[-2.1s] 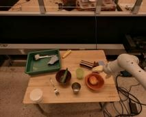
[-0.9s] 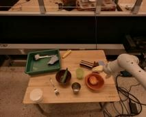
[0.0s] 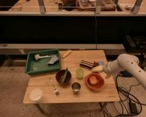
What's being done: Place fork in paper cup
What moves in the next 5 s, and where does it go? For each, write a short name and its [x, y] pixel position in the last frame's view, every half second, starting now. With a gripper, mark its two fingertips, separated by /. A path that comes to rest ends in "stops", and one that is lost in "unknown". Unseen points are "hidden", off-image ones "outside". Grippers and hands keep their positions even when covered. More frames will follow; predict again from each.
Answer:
robot's right gripper: [103, 76]/[91, 70] [103, 76]/[91, 70] [103, 76]/[91, 70] [103, 76]/[90, 71] [93, 79]/[79, 79] [84, 86]/[70, 91] [82, 83]/[68, 90] [67, 73]/[53, 83] [57, 70]/[44, 80] [57, 70]/[44, 80] [51, 69]/[38, 81]

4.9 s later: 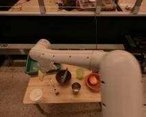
metal fork: [54, 87] [54, 87] [54, 87] [54, 87] [54, 87] [54, 87] [54, 87] [52, 89] [52, 87] [50, 83] [45, 78]
robot's right gripper: [53, 70]/[40, 81] [51, 73]/[38, 83] [50, 75]/[37, 84] [51, 77]/[38, 85] [52, 79]/[39, 87] [53, 80]/[41, 88] [51, 83]/[44, 87] [48, 85]/[47, 86] [48, 83]/[46, 84] [46, 78]/[44, 79] [42, 73]/[41, 74]

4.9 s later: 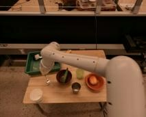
metal fork: [46, 77] [40, 78] [35, 79] [29, 80] [26, 83] [26, 87] [27, 88] [29, 89] [32, 90] [32, 91] [32, 92]
robot's right gripper: [43, 74]/[41, 74] [38, 72]/[36, 73] [31, 75]/[29, 76] [26, 77]/[24, 78] [21, 81]/[20, 82] [21, 84]/[21, 86] [22, 87]/[22, 88] [25, 87]/[24, 89] [28, 89]/[27, 90] [28, 88]/[26, 94] [31, 83]/[25, 98]

